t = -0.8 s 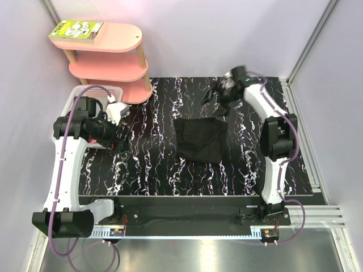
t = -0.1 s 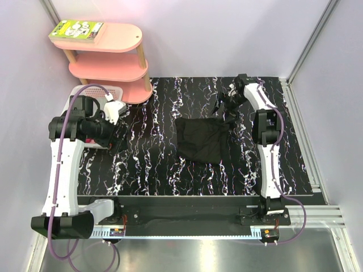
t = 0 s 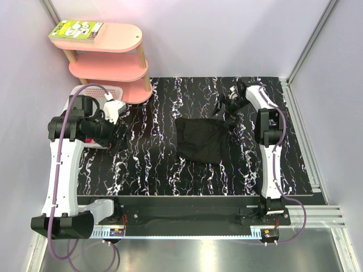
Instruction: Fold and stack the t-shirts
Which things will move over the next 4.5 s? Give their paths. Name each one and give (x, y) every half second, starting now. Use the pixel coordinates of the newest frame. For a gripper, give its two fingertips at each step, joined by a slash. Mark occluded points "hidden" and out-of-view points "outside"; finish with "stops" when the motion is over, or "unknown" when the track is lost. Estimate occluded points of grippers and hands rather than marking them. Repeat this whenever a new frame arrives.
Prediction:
folded black t-shirt: (201, 140) (197, 144) (193, 147) (185, 148) (209, 127) (241, 104) (253, 100) (260, 100) stops
robot's right gripper: (211, 118)/(222, 127) (209, 134)/(217, 146) (206, 132)/(214, 143) (195, 151)/(204, 156) (218, 132)/(218, 132) (251, 116)/(251, 116) (265, 112)/(265, 112) (265, 110)/(278, 120) (267, 88)/(282, 99) (210, 124)/(228, 129)

